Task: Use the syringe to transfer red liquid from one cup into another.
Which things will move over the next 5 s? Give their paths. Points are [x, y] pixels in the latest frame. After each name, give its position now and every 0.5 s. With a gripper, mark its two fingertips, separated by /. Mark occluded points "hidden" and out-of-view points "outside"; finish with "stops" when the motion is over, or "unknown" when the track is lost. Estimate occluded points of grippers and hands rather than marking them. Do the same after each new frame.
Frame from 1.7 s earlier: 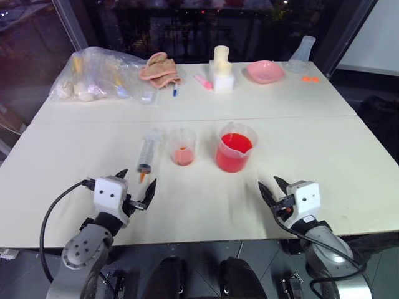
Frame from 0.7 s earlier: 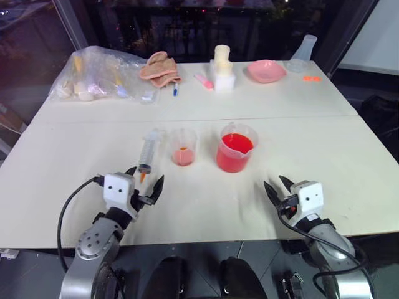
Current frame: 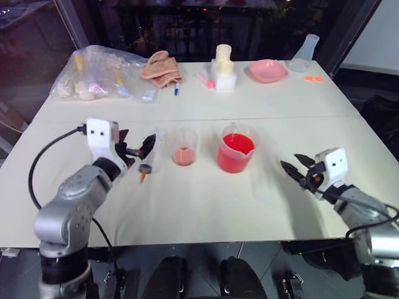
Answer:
clear syringe with orange tip: [148, 154] [148, 154] [148, 154] [148, 154] [148, 154] [148, 154] [148, 154] [145, 151] [139, 145] [131, 91] [172, 23]
left gripper: [129, 130]/[156, 133] [124, 132]/[150, 135] [122, 132]/[148, 136] [125, 131]/[153, 135] [127, 134]/[155, 138] [129, 139]/[156, 142] [132, 141]/[159, 143] [133, 143]/[157, 145] [128, 141]/[146, 143] [121, 84]/[138, 85] [163, 13]/[182, 16]
right gripper: [280, 161]/[294, 154] [272, 140]/[276, 126] [264, 128]/[262, 110] [255, 131]/[253, 111] [250, 132]/[247, 112] [250, 133]/[246, 112] [248, 133]/[246, 111] [248, 132]/[246, 111] [247, 129]/[246, 108] [245, 120]/[247, 100] [250, 109]/[257, 91]

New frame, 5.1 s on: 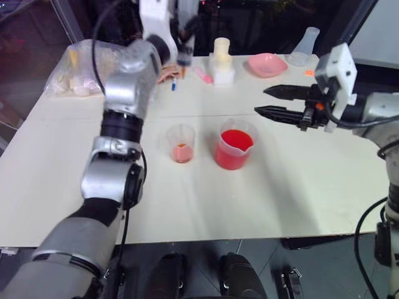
clear syringe with orange tip: [188, 20] [225, 55] [246, 86] [243, 106] [240, 119] [240, 120] [240, 121] [239, 120] [238, 120] [238, 115] [239, 115]
left gripper: [180, 12]/[199, 16] [222, 46]/[239, 53] [246, 76]/[261, 85] [242, 96]/[256, 107] [240, 108]/[253, 120] [240, 110]/[254, 121] [240, 110]/[253, 122] [239, 109]/[252, 121] stops
right gripper: [254, 109]/[262, 92] [269, 103]/[278, 87] [275, 90]/[286, 77] [265, 81]/[276, 73] [250, 90]/[262, 83] [249, 93]/[260, 86] [243, 96]/[256, 89] [235, 98]/[251, 92] [236, 93]/[244, 89] [235, 88]/[243, 84] [236, 86]/[244, 81]

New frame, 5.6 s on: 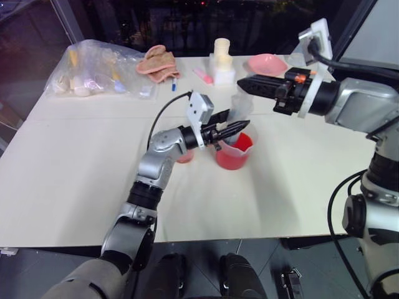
clear syringe with orange tip: [239, 115] [240, 111] [242, 107] [230, 84] [214, 56] [188, 78] [191, 93] [192, 100] [195, 102] stops
left gripper: [237, 109]/[251, 121] [238, 107]/[251, 118] [239, 103]/[252, 115] [226, 82]/[242, 92] [210, 56]/[231, 64] [183, 76]/[203, 83] [183, 89]/[203, 97] [185, 93]/[204, 102] stops
right gripper: [237, 82]/[246, 78] [233, 81]/[247, 75] [254, 78]/[268, 72] [257, 87]/[270, 81] [254, 99]/[266, 92] [240, 99]/[250, 93] [235, 94]/[245, 87] [218, 88]/[227, 82] [204, 77]/[214, 70] [186, 75]/[201, 67] [181, 74]/[196, 68]

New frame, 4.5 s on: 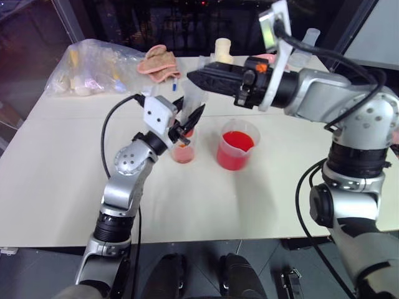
clear syringe with orange tip: [195, 102] [195, 102] [194, 103] [191, 104] [189, 110] [187, 113] [185, 112] [183, 109] [186, 100] [160, 67] [121, 86]
left gripper: [186, 95]/[206, 103] [186, 96]/[205, 104] [186, 97]/[206, 105] [184, 97]/[203, 105] [183, 101]/[202, 109] [182, 102]/[201, 110] [179, 101]/[199, 109] [177, 99]/[197, 106] [179, 89]/[200, 97] [150, 56]/[172, 57] [112, 78]/[132, 77]
right gripper: [186, 75]/[201, 67] [181, 74]/[196, 68] [185, 71]/[194, 67] [182, 73]/[191, 68] [181, 82]/[190, 78] [180, 88]/[189, 83] [177, 89]/[186, 85] [180, 94]/[193, 84] [207, 100]/[220, 89] [217, 107]/[229, 96] [215, 112]/[227, 102]

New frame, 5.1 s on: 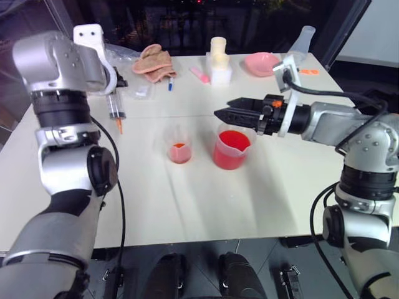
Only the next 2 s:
clear syringe with orange tip: [113, 93] [132, 132] [131, 159] stops
left gripper: [105, 85]/[123, 84] [124, 127]/[142, 126] [125, 151]/[141, 151] [120, 149]/[147, 151] [129, 116]/[159, 119]

